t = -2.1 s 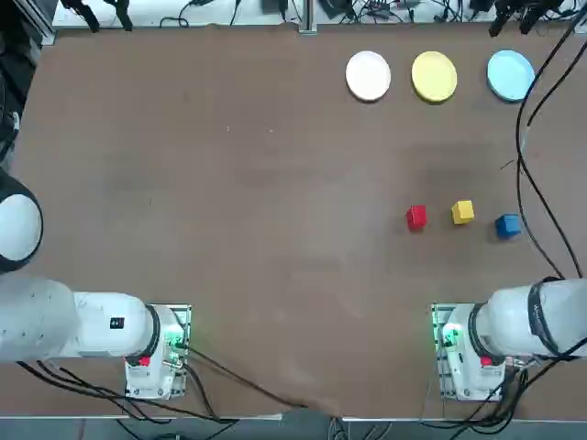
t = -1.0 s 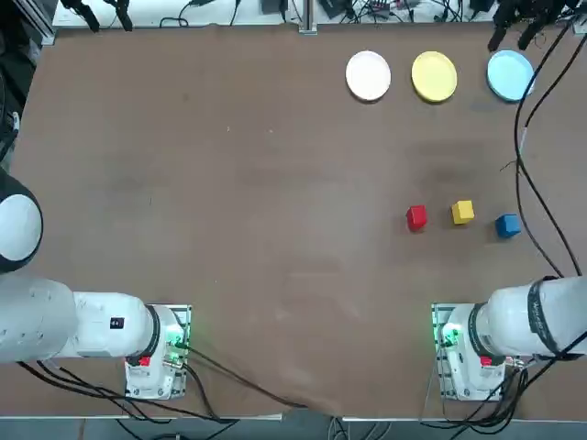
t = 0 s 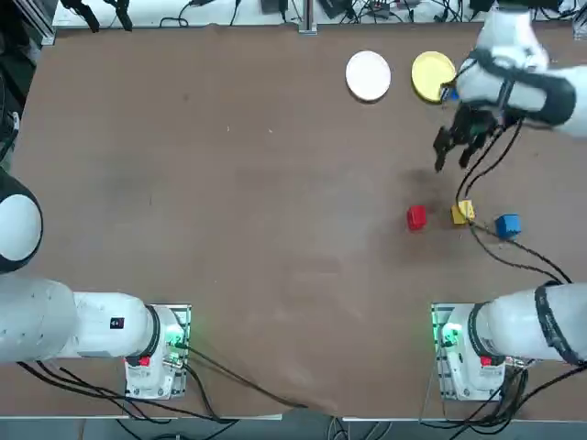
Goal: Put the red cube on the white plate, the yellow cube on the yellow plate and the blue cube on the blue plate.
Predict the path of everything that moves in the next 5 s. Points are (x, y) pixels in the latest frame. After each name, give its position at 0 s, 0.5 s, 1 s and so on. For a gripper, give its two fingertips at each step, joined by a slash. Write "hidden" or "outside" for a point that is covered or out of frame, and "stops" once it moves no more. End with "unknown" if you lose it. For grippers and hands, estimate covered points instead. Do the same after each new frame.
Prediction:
red cube: (416, 217) (416, 217) (416, 217) (417, 215) (418, 204) (418, 193) (421, 165) (427, 88) (406, 76) (385, 63) (373, 62)
right gripper: (438, 169)/(463, 166) (417, 194)/(441, 191) (412, 207)/(436, 206) (410, 211)/(433, 210) (410, 203)/(431, 201) (409, 194)/(430, 192) (411, 168)/(431, 166) (417, 91)/(438, 89) (397, 78)/(417, 76) (376, 64)/(395, 64) (365, 64)/(383, 63)

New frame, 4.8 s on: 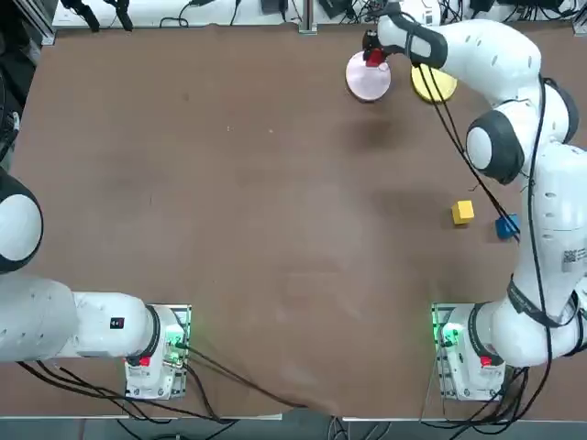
red cube: (374, 57) (372, 68) (370, 74) stops
right gripper: (366, 58)/(384, 58) (364, 69)/(382, 69) (362, 70)/(384, 69) (368, 51)/(393, 50) (392, 16)/(421, 16) (449, 28)/(477, 30) (484, 48)/(515, 50) (481, 113)/(508, 115) (474, 163)/(499, 163) (464, 187)/(488, 187) (457, 201)/(481, 201)

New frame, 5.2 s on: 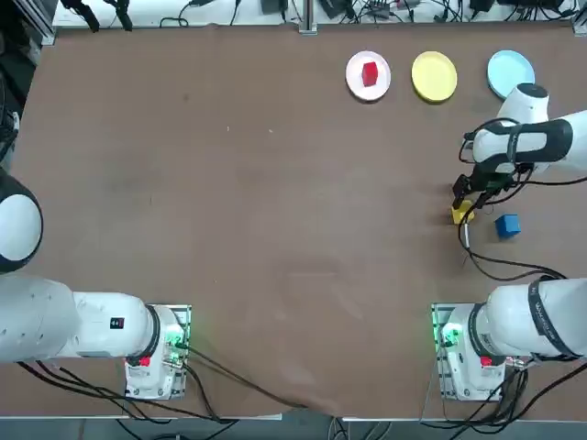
yellow cube: (463, 212) (463, 212) (466, 213) (472, 198) (482, 145) (487, 88) (474, 61) (454, 57) (443, 64) (438, 72) (436, 73)
right gripper: (456, 207)/(479, 206) (453, 214)/(475, 213) (456, 217)/(476, 215) (462, 202)/(482, 200) (471, 150)/(493, 147) (476, 94)/(499, 90) (464, 66)/(485, 63) (444, 62)/(463, 60) (435, 70)/(453, 69) (430, 77)/(449, 76) (429, 69)/(449, 69)

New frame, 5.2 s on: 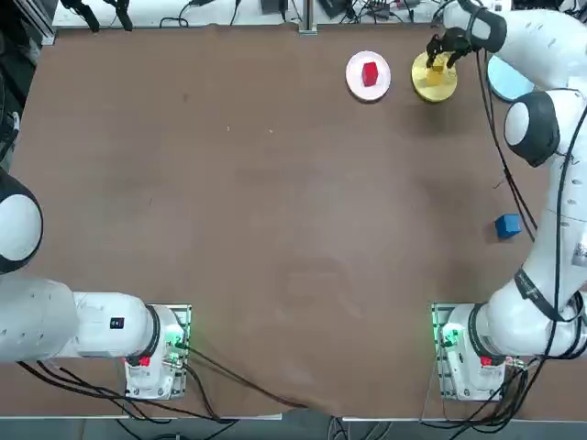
right gripper: (429, 65)/(449, 66) (457, 55)/(482, 57) (485, 46)/(514, 48) (514, 36)/(546, 38) (517, 106)/(545, 109) (518, 166)/(542, 169) (512, 190)/(535, 194) (506, 214)/(528, 219) (504, 220)/(527, 225) (503, 224)/(524, 229) (502, 224)/(523, 229)

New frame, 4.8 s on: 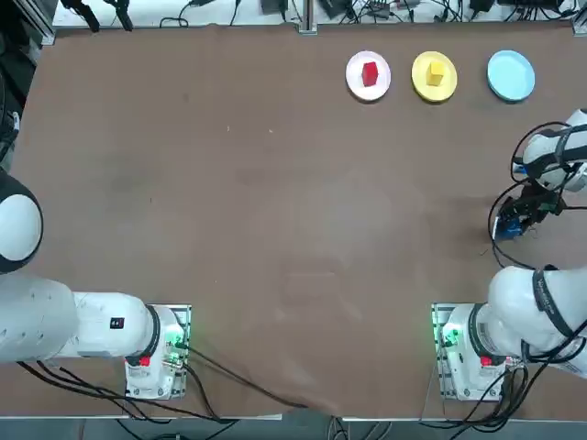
blue cube: (510, 226) (516, 218) (531, 179) (534, 116) (529, 97) (524, 77) (521, 74) (518, 76) stops
right gripper: (502, 225)/(522, 230) (507, 217)/(528, 222) (520, 178)/(542, 182) (523, 118)/(544, 120) (518, 97)/(539, 100) (514, 77)/(533, 80) (511, 73)/(531, 77) (509, 74)/(530, 79) (506, 76)/(528, 81) (515, 53)/(540, 56) (521, 26)/(549, 27)

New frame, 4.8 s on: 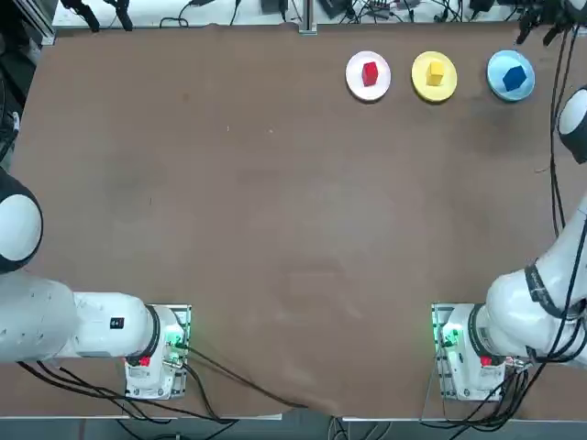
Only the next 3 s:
right gripper: (519, 42)/(546, 44) (524, 10)/(553, 11) (513, 10)/(544, 10) (504, 22)/(536, 20) (497, 41)/(529, 38) stops

